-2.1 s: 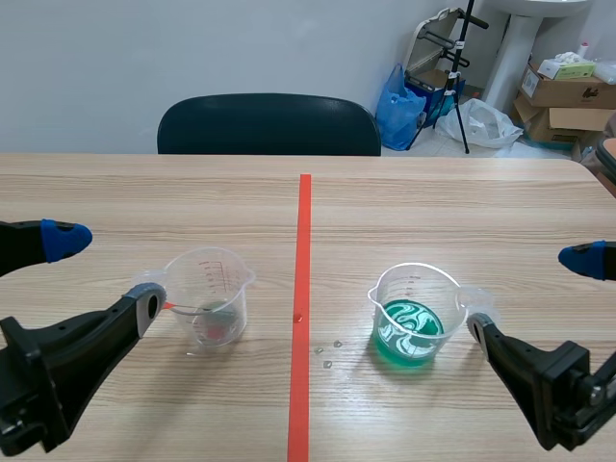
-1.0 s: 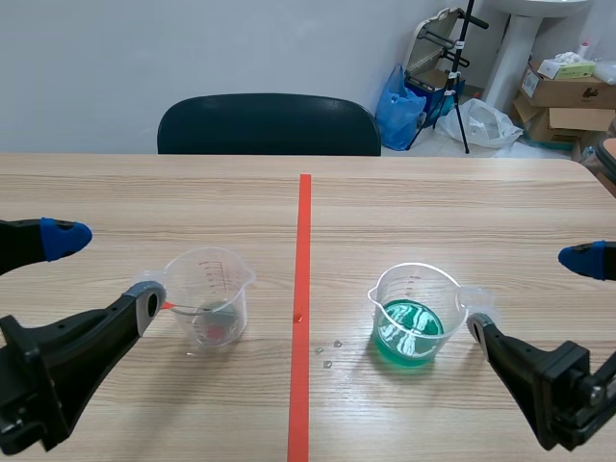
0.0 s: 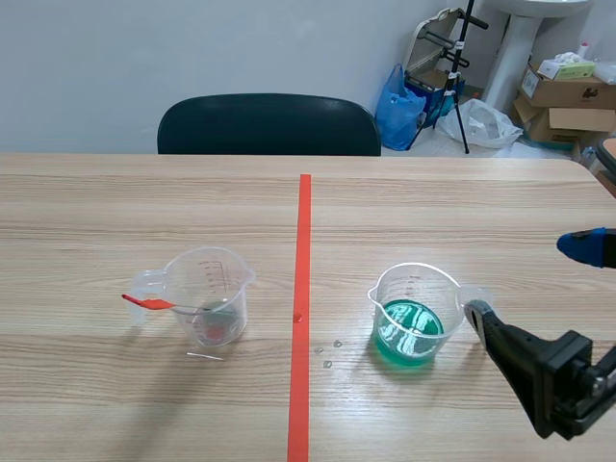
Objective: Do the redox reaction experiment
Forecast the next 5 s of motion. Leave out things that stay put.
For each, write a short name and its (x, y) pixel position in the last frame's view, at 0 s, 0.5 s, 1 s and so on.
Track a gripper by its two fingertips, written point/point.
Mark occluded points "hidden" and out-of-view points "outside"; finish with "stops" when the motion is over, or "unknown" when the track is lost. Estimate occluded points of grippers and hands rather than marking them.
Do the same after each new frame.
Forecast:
metal plate with red handle: (177, 307) (177, 307) (177, 307) (177, 307) (177, 307) (177, 307) (177, 307) (179, 305) (187, 295) (195, 284) (201, 270)
robot's right gripper: (483, 302)/(570, 242) (409, 246)/(491, 176) (265, 272)/(336, 171) (222, 342)/(272, 237) (177, 332)/(229, 231) (147, 322)/(200, 221) (140, 321)/(194, 219) (140, 315)/(192, 220) (155, 278)/(174, 244) (178, 254)/(180, 252) (189, 232)/(190, 230)

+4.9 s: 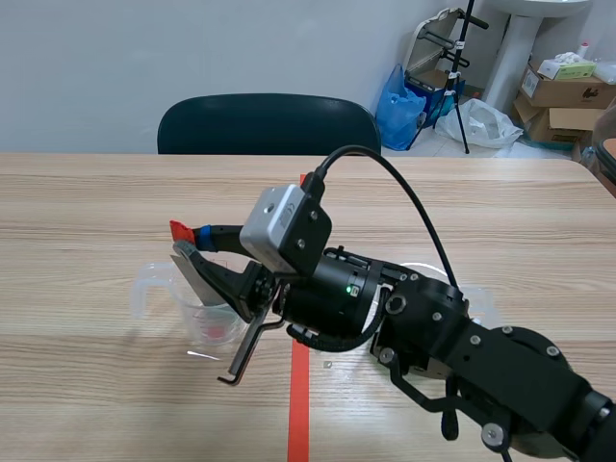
metal plate with red handle: (200, 273) (206, 254) (186, 196) (178, 177) (170, 157) (167, 148) stops
robot's right gripper: (188, 239)/(189, 237) (194, 208)/(195, 207) (168, 126)/(169, 124) (130, 71)/(132, 69) (128, 46)/(130, 44) (135, 51)/(136, 50) stops

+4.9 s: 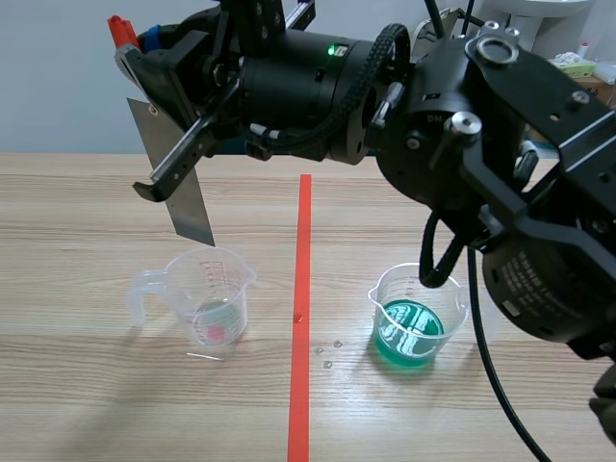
metal plate with red handle: (166, 146) (166, 146) (165, 145) (165, 145) (165, 145) (165, 144) (162, 141) (162, 141) (168, 145) (261, 155) (362, 177)
robot's right gripper: (133, 49)/(135, 47) (133, 48)/(135, 46) (132, 47)/(134, 46) (132, 47)/(134, 46) (132, 46)/(134, 45) (132, 46)/(134, 45) (130, 42)/(132, 40) (130, 42)/(132, 40) (136, 51)/(138, 50) (242, 59)/(244, 57) (374, 96)/(376, 94)

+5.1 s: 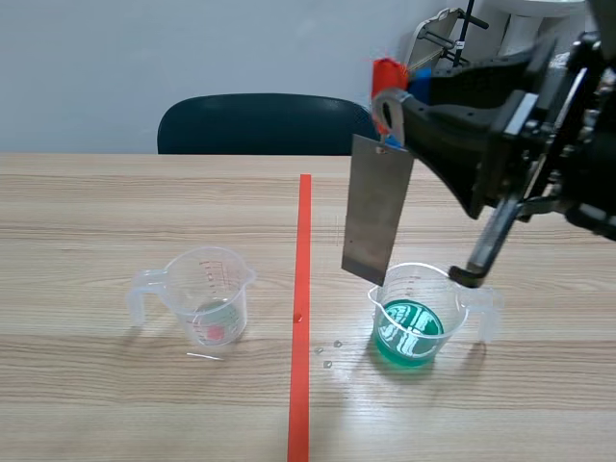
metal plate with red handle: (377, 182) (431, 193) (446, 196) (447, 198) (448, 202) stops
robot's right gripper: (394, 93)/(396, 91) (470, 111)/(472, 110) (472, 111)/(473, 109) (471, 114)/(472, 112) (470, 123)/(472, 121) stops

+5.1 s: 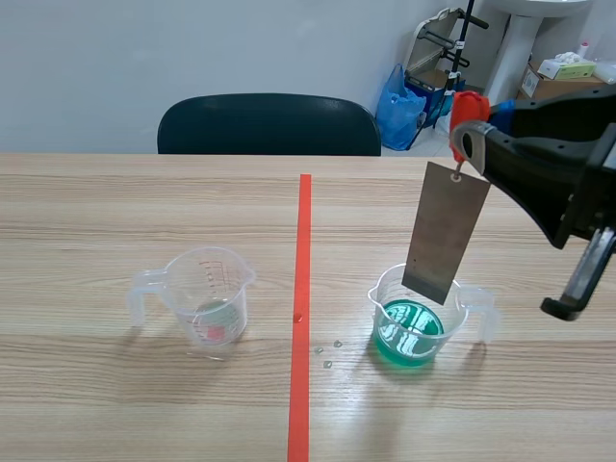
robot's left gripper: outside (185, 261)/(185, 261) (329, 232)/(329, 232) (389, 226)/(389, 226) (380, 229)/(380, 229) (362, 231)/(362, 231) (198, 211)/(198, 211) outside outside outside outside

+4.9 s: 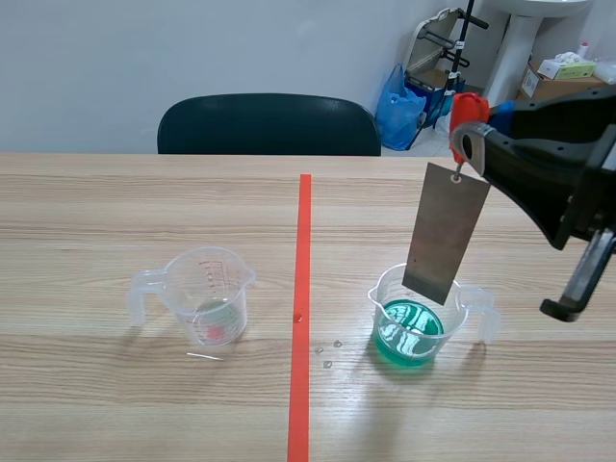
metal plate with red handle: (449, 207) (449, 207) (449, 207) (449, 207) (449, 207) (449, 207) (449, 207) (449, 207) (451, 210) (453, 219) (439, 252)
robot's right gripper: (470, 126)/(471, 125) (470, 126)/(471, 125) (470, 126)/(471, 125) (470, 126)/(471, 125) (470, 127)/(471, 125) (470, 127)/(471, 125) (470, 127)/(471, 125) (470, 127)/(471, 125) (469, 130)/(471, 128) (479, 138)/(481, 137) (450, 188)/(452, 186)

